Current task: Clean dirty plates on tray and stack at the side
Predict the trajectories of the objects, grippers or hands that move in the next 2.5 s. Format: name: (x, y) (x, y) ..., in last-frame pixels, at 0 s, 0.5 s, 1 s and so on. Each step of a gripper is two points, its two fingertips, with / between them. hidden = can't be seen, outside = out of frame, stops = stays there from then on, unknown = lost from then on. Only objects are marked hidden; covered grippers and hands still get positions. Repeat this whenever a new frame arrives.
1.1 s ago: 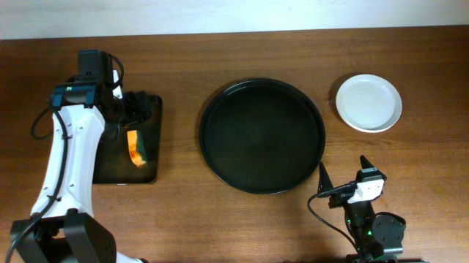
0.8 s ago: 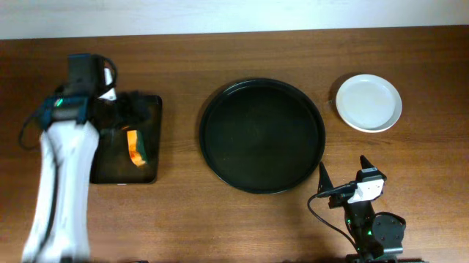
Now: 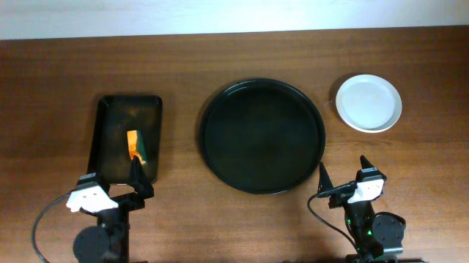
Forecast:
robot's left gripper: (95, 166)/(134, 156) (114, 171)/(150, 164) stops

